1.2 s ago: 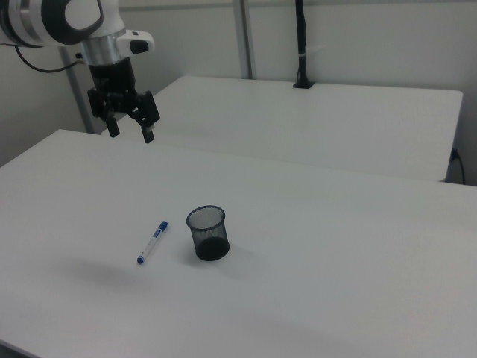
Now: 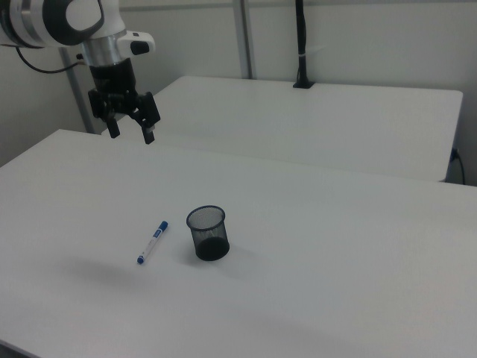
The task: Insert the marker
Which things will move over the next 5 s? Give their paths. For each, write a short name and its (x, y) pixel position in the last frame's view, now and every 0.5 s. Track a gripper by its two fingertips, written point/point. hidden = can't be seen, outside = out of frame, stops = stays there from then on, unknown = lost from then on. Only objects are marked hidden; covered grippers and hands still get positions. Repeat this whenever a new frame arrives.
blue and white marker: (153, 242) (153, 242) (153, 242) (153, 242) (153, 242) (153, 242) (151, 242) (152, 237) (160, 215) (168, 193) (192, 177)
gripper: (150, 142)/(119, 137) (149, 150)/(117, 145) (155, 174)/(122, 172) (161, 206)/(130, 203) (169, 224)/(148, 222) (166, 228)/(152, 227) (166, 231)/(154, 230) (162, 231)/(157, 230) (165, 216)/(159, 216) (178, 181)/(173, 181) (209, 154)/(204, 153)

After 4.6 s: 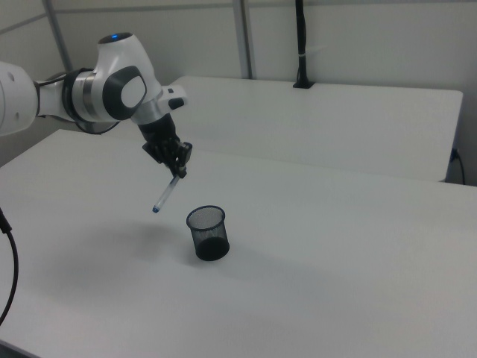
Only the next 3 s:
blue and white marker: (169, 189) (196, 174) (202, 191) (206, 209) (211, 226) stops
gripper: (184, 176)/(178, 176) (212, 156)/(207, 155) (221, 167)/(216, 165) (224, 189)/(217, 187) (234, 181)/(208, 175) (189, 162)/(161, 159) (154, 145)/(125, 142)

